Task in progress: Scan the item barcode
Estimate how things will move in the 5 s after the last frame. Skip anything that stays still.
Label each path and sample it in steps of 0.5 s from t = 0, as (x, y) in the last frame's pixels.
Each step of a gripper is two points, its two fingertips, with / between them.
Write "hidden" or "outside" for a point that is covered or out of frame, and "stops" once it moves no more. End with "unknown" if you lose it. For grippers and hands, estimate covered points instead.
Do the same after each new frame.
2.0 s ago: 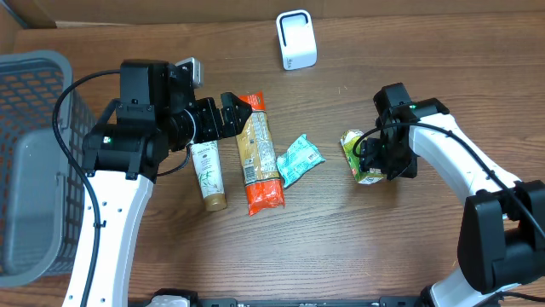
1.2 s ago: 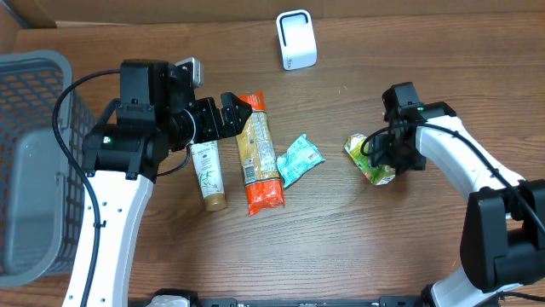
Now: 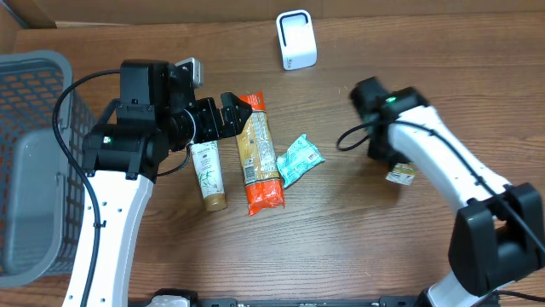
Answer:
green snack packet: (397, 158) (371, 162) (361, 169) (352, 176) (351, 177) (351, 176) (359, 176) (365, 176) (365, 176) (359, 192) (352, 211)
robot's right gripper: (406, 155)/(406, 155) (374, 162)/(374, 162) (329, 188)/(349, 182) (321, 170)/(345, 168) (341, 181)/(375, 183) (339, 193)/(367, 195) (356, 198)/(361, 198) (365, 182)/(390, 179) (354, 124)/(381, 126) (332, 174)/(355, 175) (339, 175)/(361, 176)

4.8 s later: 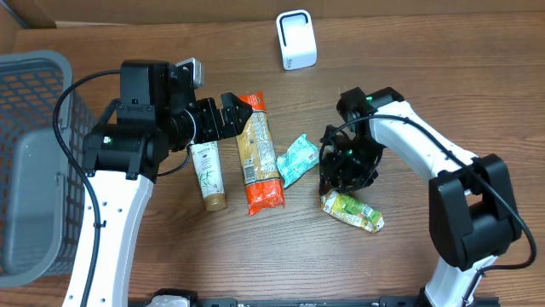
green snack packet: (352, 211) (352, 211) (352, 211) (358, 198) (352, 164) (352, 164) (346, 163) (340, 161) stops
robot's right gripper: (322, 196)/(341, 194) (359, 191)/(388, 193) (348, 235)/(363, 237) (362, 210)/(377, 215) (374, 123)/(387, 129) (356, 156)/(374, 171) (341, 168)/(351, 177) (346, 160)/(353, 161) (350, 154)/(367, 159) (323, 170)/(353, 176) (322, 176)/(349, 181)

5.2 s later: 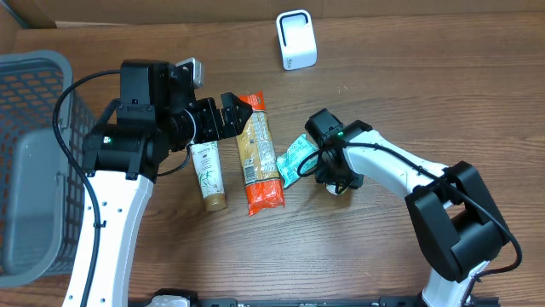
green snack packet: (336, 165) (324, 153) (314, 134) (324, 82) hidden hidden (308, 13) (307, 20) (300, 23) (309, 11) (417, 83)
robot's right gripper: (329, 179)/(346, 182) (321, 169)/(326, 169) (311, 152)/(312, 153) (318, 121)/(319, 122) (324, 14)/(328, 12) (330, 14)/(334, 11) (330, 21)/(333, 18) (326, 37)/(328, 35) (321, 38)/(324, 36) (319, 51)/(322, 49) (438, 92)/(441, 95)

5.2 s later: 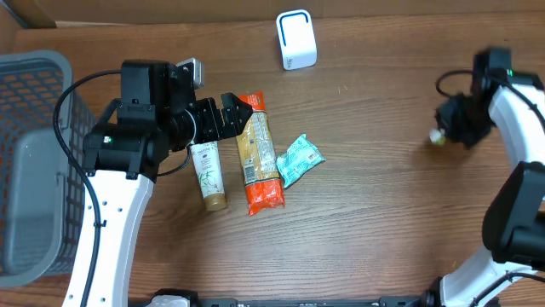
green snack packet: (455, 130) (457, 141) (458, 149) stops
teal wipes packet: (300, 159) (300, 159) (300, 160) (301, 161) (301, 162) (304, 162) (308, 160) (308, 160) (308, 160) (306, 167) (320, 132)
robot's right gripper: (441, 128)/(443, 130) (432, 145)/(450, 172) (372, 106)/(408, 121) (292, 140)/(308, 146) (266, 161)/(281, 165) (310, 182)/(328, 186) (322, 149)/(350, 156) (312, 137)/(337, 130) (314, 145)/(332, 140) (312, 158)/(312, 158) (338, 111)/(338, 111)

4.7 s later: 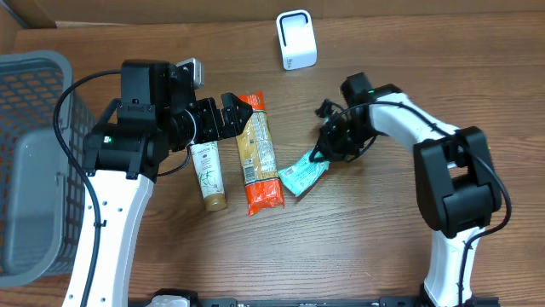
teal wipes packet: (304, 171) (330, 106) (318, 112) (313, 27) hidden hidden hidden hidden (331, 41) (414, 98) (442, 123)
robot's right gripper: (313, 160)/(314, 160) (347, 92)/(347, 92) (339, 97)/(339, 97) (327, 7)/(328, 7) outside outside (300, 2)/(300, 2) (298, 2)/(298, 2) (343, 18)/(343, 18) (438, 91)/(438, 91) (445, 103)/(483, 115)

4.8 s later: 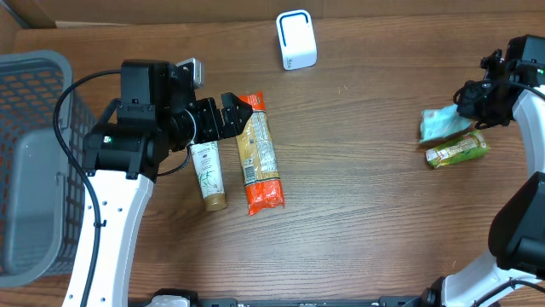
spaghetti pack with orange ends: (259, 153) (259, 153) (259, 153) (259, 153) (259, 156) (260, 163) (303, 132) (330, 78) (341, 42) (320, 23) (293, 11)
robot's right gripper: (462, 108)/(463, 108) (419, 95)/(448, 113) (299, 99)/(324, 99) (253, 142)/(278, 136) (248, 146)/(266, 142) (249, 151)/(250, 151) (305, 124)/(306, 124) (338, 56)/(339, 57) (348, 31)/(349, 31) outside outside

